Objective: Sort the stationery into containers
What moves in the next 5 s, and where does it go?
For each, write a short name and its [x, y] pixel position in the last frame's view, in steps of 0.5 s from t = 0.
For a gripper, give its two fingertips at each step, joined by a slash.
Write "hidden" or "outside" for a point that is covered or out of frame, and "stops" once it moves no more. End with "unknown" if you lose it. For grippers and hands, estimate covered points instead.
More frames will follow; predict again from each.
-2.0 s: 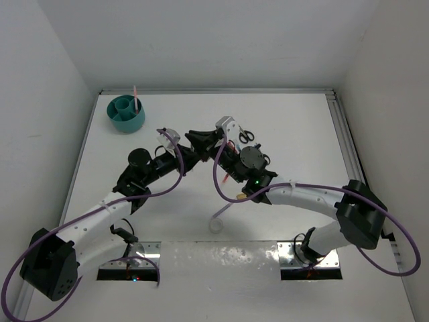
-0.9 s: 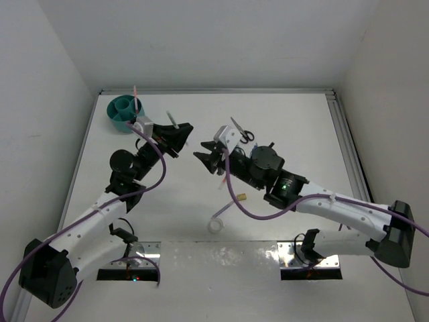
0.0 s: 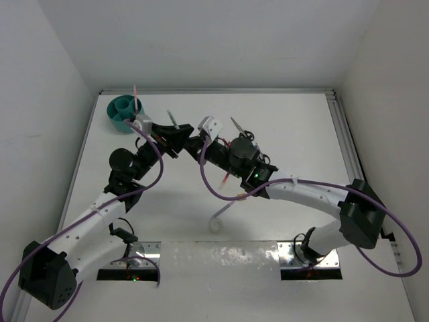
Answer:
pale green pen: [178, 128] [188, 124] [186, 128] [187, 131] [169, 118] [116, 80] [134, 81] [137, 90] hidden hidden [136, 100]
robot's left gripper: [190, 125]/[191, 126] [185, 122]/[192, 128] [186, 121]/[190, 124] [188, 122]/[188, 122] [169, 108]/[170, 108] [119, 72]/[120, 72] [135, 72]/[136, 73] [136, 81]/[137, 81] [138, 91]/[139, 91] [134, 90]/[140, 92] [141, 74]/[148, 76]
robot's right gripper: [181, 140]/[182, 139] [190, 138]/[191, 138] [188, 141]/[189, 141] [189, 143]/[189, 143] [186, 150]/[202, 134] [213, 132]/[230, 120] [217, 114]/[234, 104] [213, 111]/[228, 103] [214, 112]/[229, 104] [214, 112]/[229, 103] [227, 105]/[246, 98]

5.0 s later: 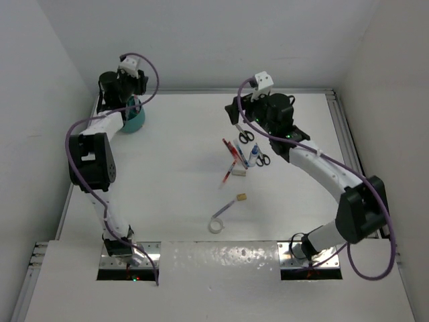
purple pen: [224, 209] [224, 209] [224, 209] [224, 209] [224, 207] [197, 154] [168, 97] [143, 75] [133, 82] [134, 87] [136, 95]
robot's left gripper: [141, 74]/[148, 76] [211, 155]/[215, 161] [219, 198]/[224, 208] [224, 200]/[229, 209] [231, 202]/[232, 204] [228, 203]/[229, 203] [199, 103]/[200, 104] [135, 69]/[135, 68] [134, 73]/[134, 73] [133, 78]/[134, 78] [134, 85]/[134, 85]
robot's right gripper: [228, 105]/[246, 98] [268, 139]/[288, 137] [277, 158]/[296, 159] [281, 167]/[300, 169] [284, 166]/[304, 168] [287, 164]/[307, 165] [272, 152]/[293, 150] [248, 104]/[267, 100] [237, 96]/[254, 91] stops

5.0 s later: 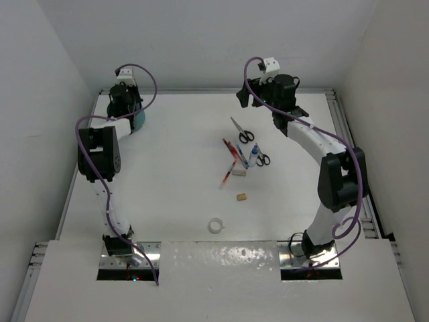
orange-red pen with clear cap: [228, 175] [228, 175] [228, 175] [228, 175] [228, 175] [228, 175] [228, 175] hidden [226, 174] [224, 173] [205, 158]
robot's left gripper: [134, 86]/[134, 86] [132, 89]/[139, 89] [141, 74]/[149, 75] [213, 139]/[217, 142] [214, 166]/[214, 173] [221, 169]/[218, 175] [228, 163]/[228, 168] [225, 169]/[229, 176] [222, 174]/[227, 180] [220, 175]/[220, 175] [198, 158]/[198, 158]
robot's right gripper: [239, 92]/[256, 88] [239, 94]/[256, 89] [245, 99]/[263, 95] [268, 120]/[287, 118] [276, 136]/[295, 135] [277, 144]/[294, 144] [274, 156]/[288, 157] [276, 156]/[292, 157] [278, 156]/[294, 158] [280, 157]/[296, 158] [260, 154]/[272, 145]

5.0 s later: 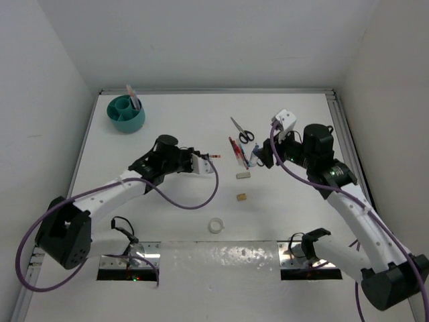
orange-red pen with clear cap: [203, 156] [202, 148] [201, 150] [213, 142] [213, 131] [203, 123] [194, 115] [130, 80] [132, 87] hidden hidden
robot's left gripper: [197, 154]/[197, 155] [199, 145]/[199, 146] [199, 149]/[199, 150] [199, 127]/[204, 151] [207, 127]/[214, 132] [211, 122]/[213, 123] [196, 112]/[197, 112] [130, 78]/[130, 78] [132, 83]/[133, 84] [130, 95]/[132, 95] [127, 79]/[137, 79]
robot's right gripper: [255, 150]/[265, 141] [214, 158]/[220, 148] [210, 158]/[211, 156] [219, 154]/[219, 154] [219, 137]/[219, 137] [214, 137]/[214, 137] [206, 144]/[222, 133] [216, 130]/[232, 122] [216, 124]/[231, 119] [216, 124]/[231, 118] [225, 120]/[237, 115]

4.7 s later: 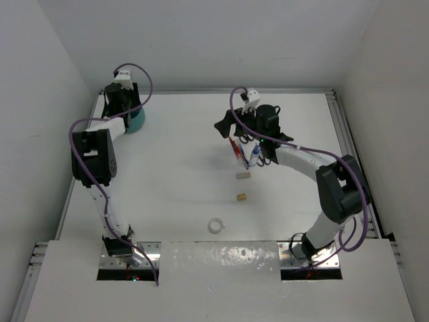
slim red pen: [235, 150] [235, 150] [235, 150] [234, 150] [233, 150] [229, 152] [213, 150] [196, 152] [186, 153] stops
robot's left gripper: [126, 94]/[135, 94] [146, 78]/[154, 78] [147, 108]/[157, 107] [141, 123]/[151, 123] [141, 120]/[151, 120] [144, 119]/[154, 119] [173, 137]/[178, 150] [187, 145]/[186, 157] [186, 149]/[186, 152] [187, 152]/[187, 152] [188, 148]/[188, 149]
robot's right gripper: [216, 123]/[232, 118] [237, 118]/[238, 118] [230, 145]/[234, 143] [232, 153]/[236, 151] [234, 155]/[237, 153] [232, 158]/[232, 158] [218, 156]/[218, 156] [191, 157]/[191, 157] [189, 154]/[189, 154] [188, 153]/[192, 151] [218, 110]/[231, 106]

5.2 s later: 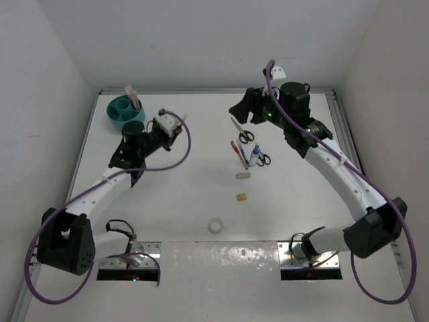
slim red pen: [176, 127] [148, 92] [136, 86] [136, 92] [135, 96] hidden hidden hidden [134, 100] stops
red pen with red cap: [239, 155] [239, 155] [239, 155] [239, 155] [239, 155] [239, 155] [239, 155] [239, 155] [239, 156] [236, 156] [222, 142]
robot's left gripper: [179, 127]/[180, 127] [144, 80]/[145, 81] [132, 78]/[133, 78] [135, 85]/[135, 85] [133, 90]/[134, 90] [129, 95]/[138, 95] [129, 83]/[137, 83] [148, 108]/[156, 113] [153, 121]/[162, 125] [151, 119]/[161, 123] [159, 120]/[168, 124]
robot's right gripper: [231, 108]/[245, 105] [234, 118]/[248, 116] [230, 119]/[243, 117] [228, 118]/[240, 116] [227, 119]/[240, 117] [228, 119]/[240, 118] [234, 124]/[235, 123] [235, 145]/[239, 144] [236, 149]/[238, 149] [234, 152]/[236, 151] [227, 150]/[227, 150]

